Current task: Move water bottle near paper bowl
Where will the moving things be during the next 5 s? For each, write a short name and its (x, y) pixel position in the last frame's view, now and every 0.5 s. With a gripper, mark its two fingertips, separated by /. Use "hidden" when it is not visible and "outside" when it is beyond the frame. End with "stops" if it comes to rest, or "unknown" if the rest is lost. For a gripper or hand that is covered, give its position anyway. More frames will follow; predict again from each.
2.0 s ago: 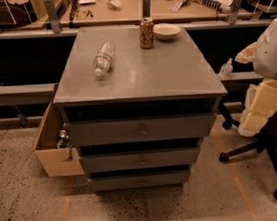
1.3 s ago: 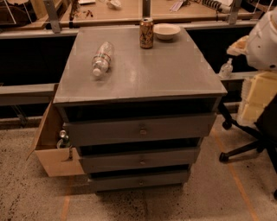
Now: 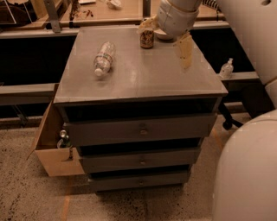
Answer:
clear plastic water bottle: (105, 58) (104, 59) (104, 59) (104, 59) (103, 58) (103, 58) (104, 57) (112, 50) (137, 34) (158, 33) (169, 40)
robot gripper with yellow fingers: (138, 31)/(185, 70) (125, 36)/(174, 70) (109, 41)/(160, 66) (95, 50)/(146, 64) (86, 54)/(136, 63) (91, 61)/(127, 66) (95, 67)/(119, 69) (105, 59)/(123, 61) (127, 41)/(143, 44) (144, 36)/(159, 48) (154, 38)/(167, 56)

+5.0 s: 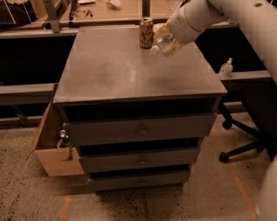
clear plastic water bottle: (169, 40) (171, 45) (172, 43) (172, 38) (173, 33) (174, 34) (174, 36) (168, 39) (157, 44) (164, 48) (172, 53)
robot gripper with yellow fingers: (154, 38)/(167, 56) (158, 42)/(169, 60) (159, 40)/(169, 58) (158, 35)/(168, 52) (158, 30)/(168, 47) (159, 30)/(169, 47) (161, 32)/(169, 50) (159, 28)/(165, 53) (159, 14)/(164, 60) (163, 10)/(169, 60) (171, 2)/(178, 56)

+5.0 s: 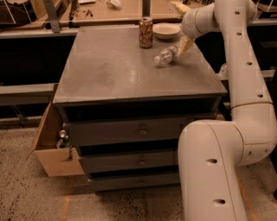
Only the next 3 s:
clear plastic water bottle: (172, 53) (175, 55) (177, 55) (180, 57) stops
robot gripper with yellow fingers: (171, 2)/(178, 56) (176, 0)/(182, 52) (178, 0)/(184, 52) (181, 0)/(186, 53) (183, 0)/(188, 52) (187, 0)/(191, 52) (195, 0)/(197, 52)

